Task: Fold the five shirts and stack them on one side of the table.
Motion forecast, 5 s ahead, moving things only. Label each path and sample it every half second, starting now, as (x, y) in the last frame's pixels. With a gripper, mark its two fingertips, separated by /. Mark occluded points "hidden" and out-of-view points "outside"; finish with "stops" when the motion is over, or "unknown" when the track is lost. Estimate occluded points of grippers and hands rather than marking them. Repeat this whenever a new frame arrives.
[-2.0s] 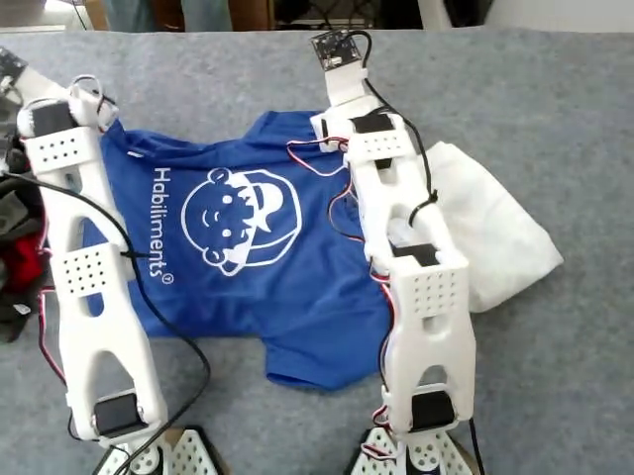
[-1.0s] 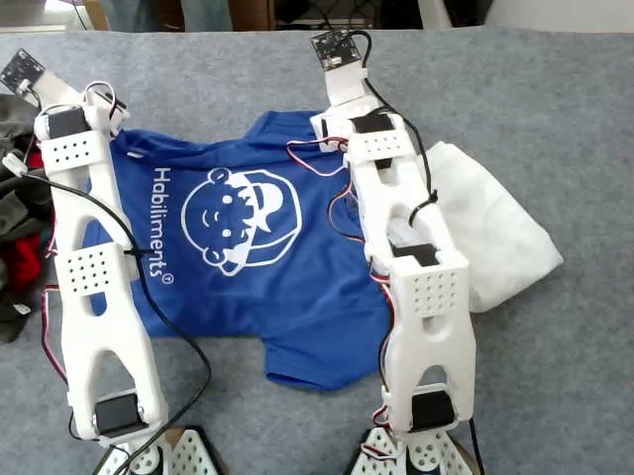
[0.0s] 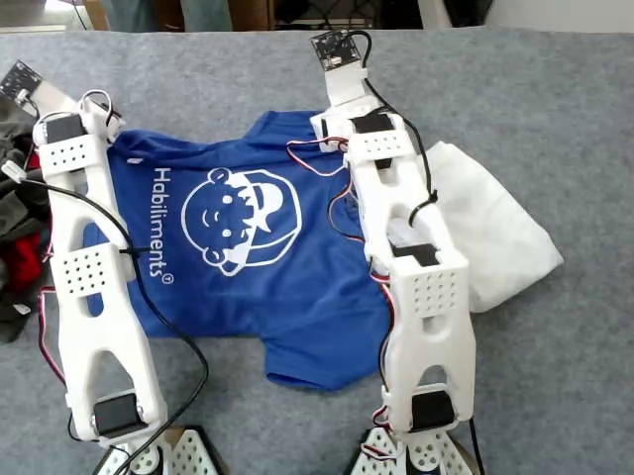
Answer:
blue t-shirt: (248, 245) (248, 245) (248, 237) (272, 223) (326, 223) (381, 223) (374, 226) (352, 236) (309, 244) (266, 194) (248, 182)
left gripper: (123, 148)/(111, 158) (116, 150)/(108, 156) (101, 137)/(96, 141) (70, 143)/(65, 147) (35, 210)/(33, 214) (0, 277)/(0, 282) (0, 302)/(0, 308) (0, 341)/(0, 347) (6, 288)/(0, 294) (59, 155)/(52, 159) (75, 101)/(67, 105)
right gripper: (355, 134)/(362, 132) (355, 134)/(362, 132) (360, 109)/(368, 107) (412, 61)/(419, 60) (521, 35)/(527, 38) (629, 10)/(632, 15) (629, 10)/(632, 15) (626, 15)/(632, 20) (508, 4)/(524, 6) (365, 0)/(376, 0) (342, 0)/(351, 0)

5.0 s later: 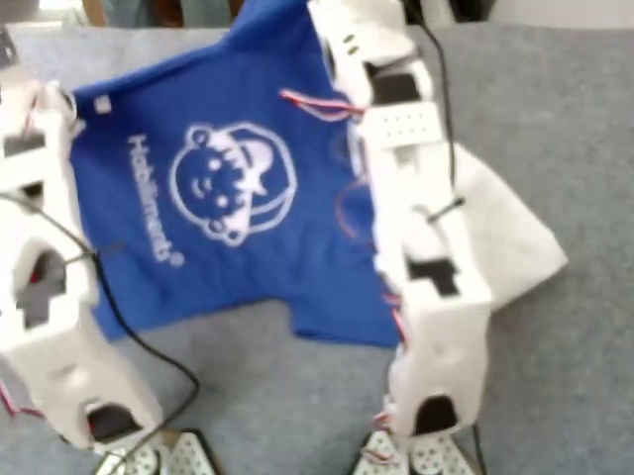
blue t-shirt: (248, 182) (248, 188) (250, 223) (250, 236) (249, 240) stops
left gripper: (75, 101)/(67, 105) (71, 127)/(64, 130) (90, 185)/(83, 188) (97, 239)/(90, 241) (95, 262)/(87, 264) (107, 275)/(93, 276) (118, 288)/(99, 289) (125, 293)/(101, 294) (113, 265)/(92, 268) (102, 237)/(83, 242) (92, 223)/(78, 228)
right gripper: (342, 0)/(351, 0) (355, 25)/(363, 23) (359, 108)/(367, 106) (363, 154)/(371, 152) (369, 205)/(378, 203) (371, 242)/(384, 238) (373, 279)/(390, 273) (369, 303)/(388, 296) (344, 276)/(359, 269) (319, 248)/(329, 243) (310, 269)/(318, 264)

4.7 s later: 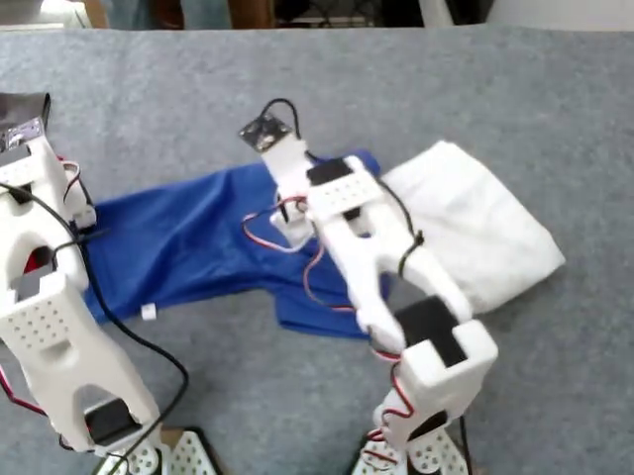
left gripper: (97, 226)/(79, 232) (89, 221)/(78, 225) (87, 220)/(77, 224) (87, 220)/(77, 224) (88, 220)/(78, 224) (86, 218)/(76, 222) (85, 220)/(75, 224) (82, 225)/(73, 229) (86, 246)/(76, 249) (97, 279)/(87, 282) (109, 312)/(99, 315)
right gripper: (309, 237)/(317, 233) (311, 289)/(319, 284) (332, 295)/(339, 290) (315, 269)/(323, 264) (332, 302)/(340, 297) (348, 250)/(355, 245) (368, 181)/(376, 178) (377, 168)/(385, 165) (376, 178)/(384, 175) (372, 202)/(380, 199) (367, 227)/(375, 224)

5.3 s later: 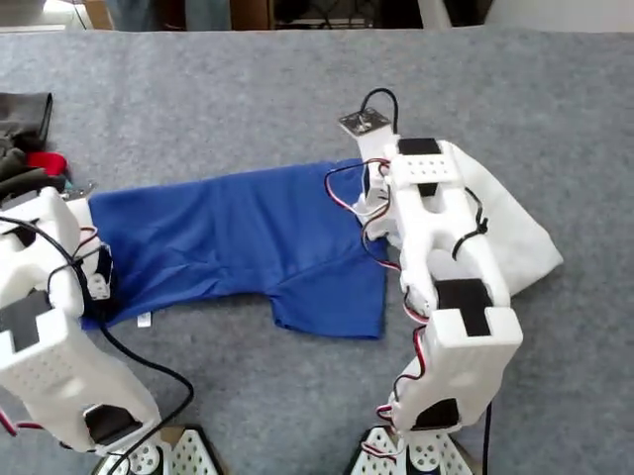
left gripper: (106, 312)/(96, 315) (97, 275)/(87, 278) (107, 232)/(97, 235) (98, 228)/(88, 231) (82, 228)/(72, 231) (103, 267)/(93, 271) (112, 279)/(102, 283) stops
right gripper: (376, 232)/(384, 229) (372, 232)/(380, 229) (371, 247)/(378, 244) (377, 245)/(385, 242) (365, 253)/(372, 248) (355, 332)/(363, 323) (335, 352)/(349, 331) (321, 348)/(335, 317) (322, 341)/(330, 323) (322, 335)/(326, 327) (320, 326)/(324, 319)

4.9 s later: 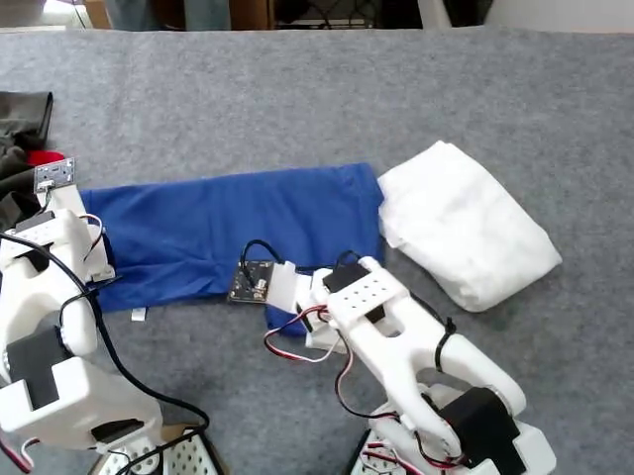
blue t-shirt: (243, 246) (240, 242) (233, 236) (227, 232) stops
left gripper: (112, 279)/(102, 283) (112, 279)/(102, 283) (112, 279)/(102, 283) (112, 279)/(102, 283) (112, 279)/(102, 283) (112, 279)/(102, 283) (112, 279)/(102, 283) (112, 279)/(102, 283) (108, 278)/(98, 282) (101, 276)/(90, 280) (98, 269)/(77, 273)
right gripper: (320, 332)/(324, 325) (322, 305)/(326, 298) (317, 248)/(320, 241) (309, 217)/(313, 203) (309, 194)/(314, 177) (330, 200)/(336, 189) (343, 205)/(349, 197) (295, 212)/(302, 204) (274, 201)/(281, 194) (290, 178)/(298, 171) (303, 190)/(310, 183)

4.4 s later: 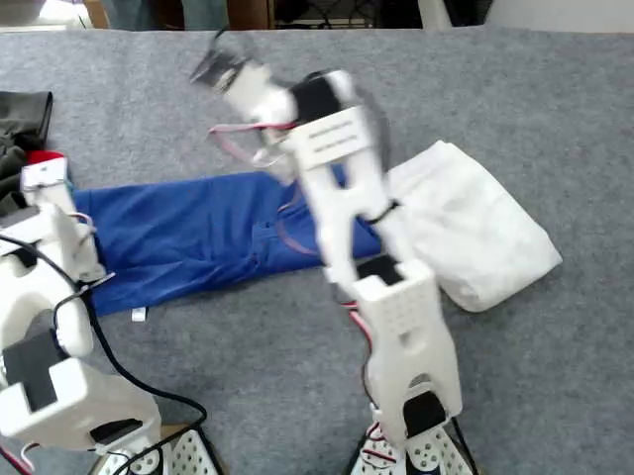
blue t-shirt: (226, 233) (226, 233) (226, 233) (226, 233) (225, 233) (225, 232) (235, 226) (255, 221) (277, 219) (292, 218) (297, 217)
left gripper: (102, 277)/(92, 281) (98, 270)/(80, 275) (95, 264)/(67, 268) (91, 257)/(60, 262) (87, 252)/(70, 256) (87, 248)/(80, 251) (126, 224)/(119, 226) (197, 209)/(190, 208) (265, 208)/(258, 205) (317, 202)/(310, 199) (341, 202)/(333, 199)
right gripper: (287, 176)/(295, 168) (300, 187)/(308, 181) (313, 199)/(321, 193) (323, 208)/(331, 203) (323, 209)/(331, 204) (331, 206)/(339, 201) (412, 167)/(421, 165) (498, 139)/(507, 140) (533, 136)/(542, 137) (535, 137)/(544, 138) (539, 139)/(548, 140)

